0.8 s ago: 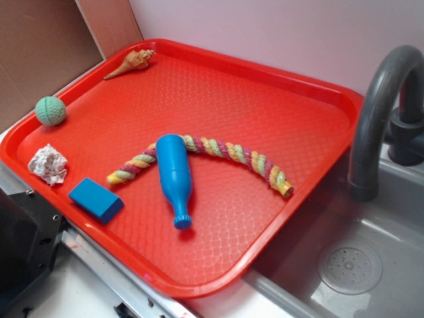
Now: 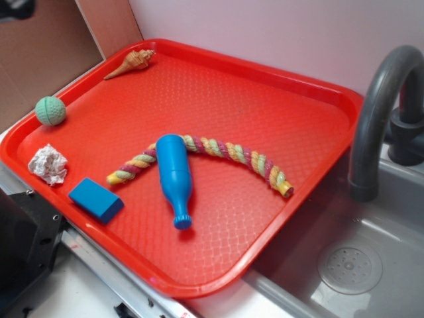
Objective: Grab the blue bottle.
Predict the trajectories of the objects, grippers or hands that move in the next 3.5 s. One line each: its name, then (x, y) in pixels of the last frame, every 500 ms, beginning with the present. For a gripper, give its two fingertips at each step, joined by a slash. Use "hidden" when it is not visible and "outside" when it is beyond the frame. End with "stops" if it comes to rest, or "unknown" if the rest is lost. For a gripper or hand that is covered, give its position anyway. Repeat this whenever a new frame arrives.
blue plastic bottle: (176, 177) (176, 177) (176, 177) (176, 177) (172, 178) (168, 178) (127, 109) (69, 41)
robot's right gripper: outside/(18, 25) (58, 87)/(113, 67) (114, 139)/(170, 124) (136, 170)/(189, 159) (142, 184)/(193, 175) (149, 182)/(189, 175) (119, 117)/(160, 109) (62, 35)/(94, 28)

